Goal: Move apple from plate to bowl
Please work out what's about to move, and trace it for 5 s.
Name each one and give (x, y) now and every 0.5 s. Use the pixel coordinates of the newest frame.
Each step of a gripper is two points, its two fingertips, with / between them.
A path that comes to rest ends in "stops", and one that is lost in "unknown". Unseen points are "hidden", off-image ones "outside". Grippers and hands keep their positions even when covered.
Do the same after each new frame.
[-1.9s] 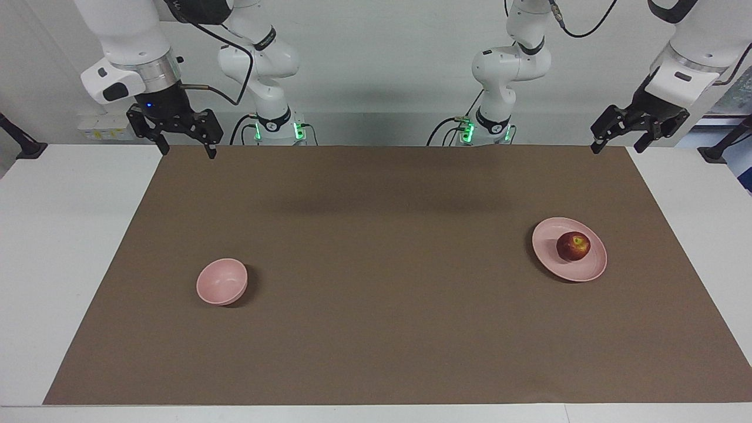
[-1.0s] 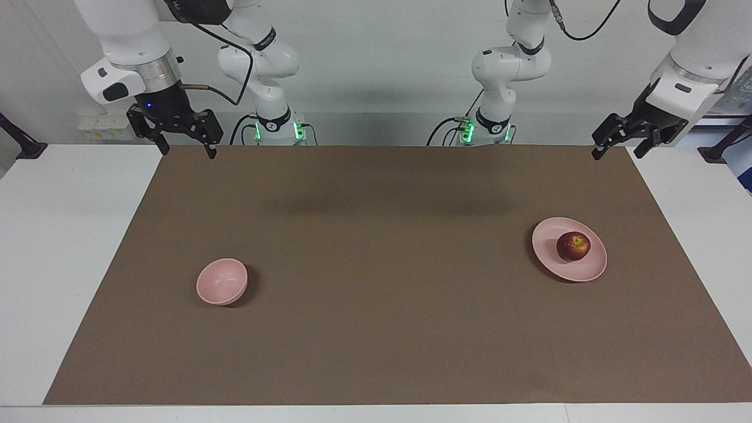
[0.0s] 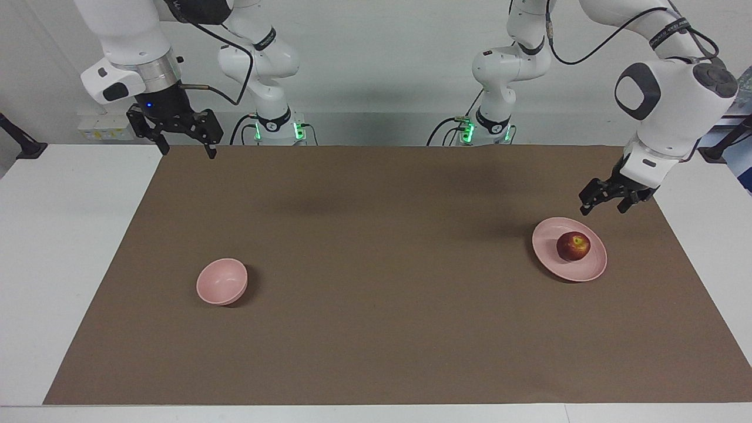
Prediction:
red apple: (573, 246) (573, 246) (573, 246) (574, 245) (588, 239) (589, 237) (574, 233) (545, 223) (505, 210) (463, 189) (408, 161)
robot's left gripper: (585, 214)/(620, 212) (575, 239)/(607, 237) (563, 252)/(594, 249) (560, 252)/(586, 250) (576, 246)/(602, 242) (580, 242)/(605, 237) (566, 243)/(590, 240) (543, 233)/(563, 227) (501, 221)/(513, 209) (459, 201)/(467, 187) (402, 172)/(414, 158)
robot's right gripper: (168, 152)/(211, 155) (168, 152)/(211, 155) (168, 152)/(211, 155) (168, 152)/(211, 155) (168, 152)/(211, 155) (168, 152)/(211, 155) (167, 152)/(210, 155) (192, 160)/(232, 159) (234, 175)/(270, 169) (281, 184)/(311, 173) (320, 179)/(344, 158)

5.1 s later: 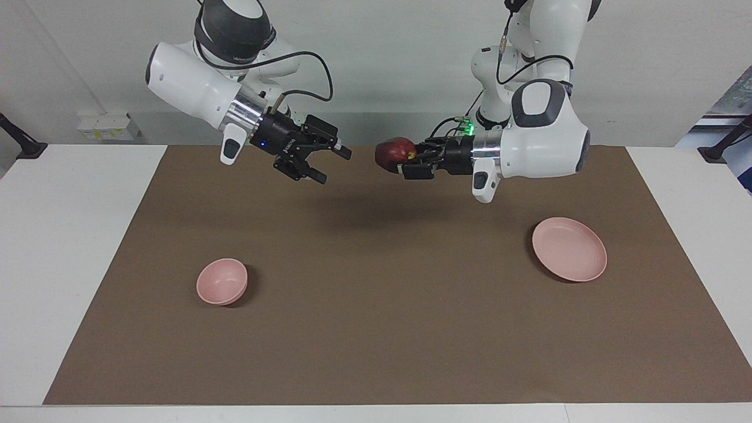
red apple: (396, 155) (369, 152) (354, 145) (345, 141) (338, 141) (338, 139) (345, 138) (346, 141) (328, 166) (285, 203) (244, 230)
robot's left gripper: (391, 167)/(404, 152) (364, 167)/(373, 148) (349, 159)/(358, 139) (341, 156)/(349, 137) (333, 154)/(341, 134) (333, 153)/(341, 133) (333, 150)/(343, 128) (362, 176)/(370, 154) (396, 203)/(404, 182) (440, 227)/(446, 204) (492, 229)/(503, 207)
robot's right gripper: (325, 179)/(348, 156) (335, 162)/(350, 133) (336, 154)/(344, 122) (333, 164)/(339, 134) (339, 162)/(345, 134) (342, 159)/(347, 136) (353, 156)/(358, 136) (355, 156)/(360, 136) (329, 184)/(337, 168) (274, 222)/(291, 215) (229, 243)/(252, 244)

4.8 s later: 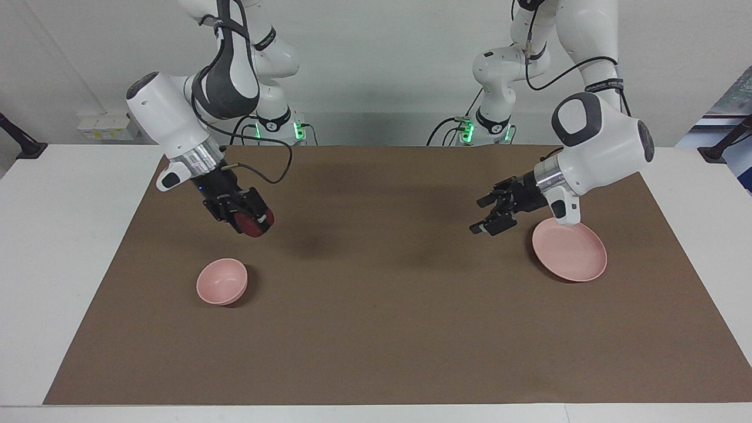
red apple: (254, 219) (231, 245) (219, 264) (218, 275) (218, 283) (223, 283) stops
robot's left gripper: (474, 230)/(480, 206) (505, 232)/(520, 210) (523, 219)/(546, 199) (552, 229)/(578, 216) (567, 222)/(599, 215) (572, 186)/(609, 182) (569, 186)/(607, 183) (570, 186)/(608, 183) (585, 182)/(624, 180) (589, 172)/(627, 173) (592, 152)/(632, 154)
robot's right gripper: (243, 233)/(265, 231) (218, 255)/(244, 258) (207, 272)/(235, 275) (201, 283)/(229, 287) (195, 282)/(229, 286) (191, 283)/(226, 287) (169, 244)/(210, 249) (160, 170)/(202, 175) (165, 150)/(207, 155) stops

